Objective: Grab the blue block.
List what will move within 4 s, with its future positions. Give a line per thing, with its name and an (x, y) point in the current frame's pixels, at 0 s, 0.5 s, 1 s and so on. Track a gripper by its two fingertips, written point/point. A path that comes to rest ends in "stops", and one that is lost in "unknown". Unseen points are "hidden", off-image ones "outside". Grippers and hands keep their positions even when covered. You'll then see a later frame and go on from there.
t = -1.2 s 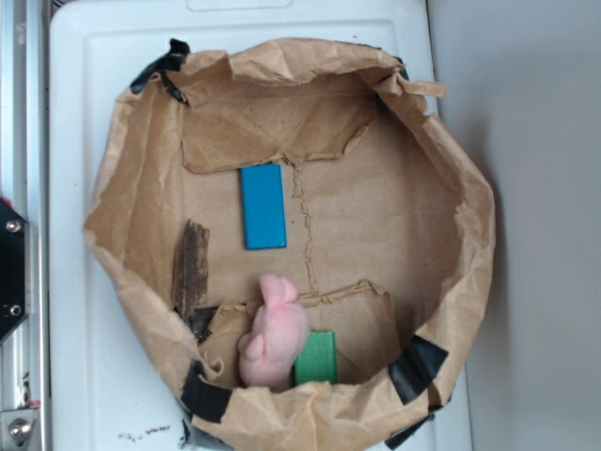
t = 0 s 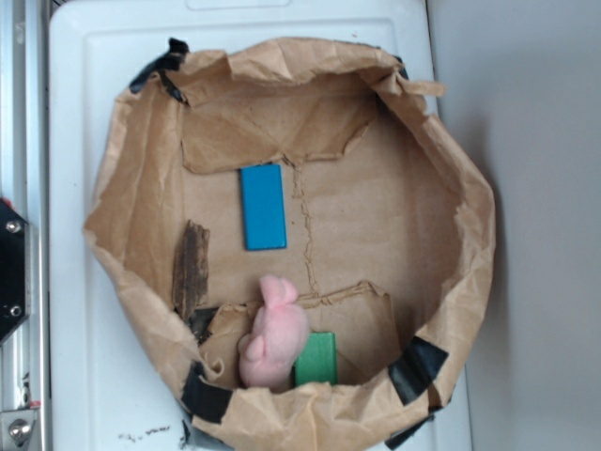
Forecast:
blue block: (263, 207) (263, 207) (263, 207) hidden hidden hidden (268, 208) (284, 213) (303, 220)
black robot gripper: outside outside (66, 329)/(136, 249) (154, 280)/(223, 209) (246, 230)/(315, 169) (244, 206)/(309, 150) (251, 196)/(312, 147) (276, 208)/(329, 168) (302, 214)/(345, 179)

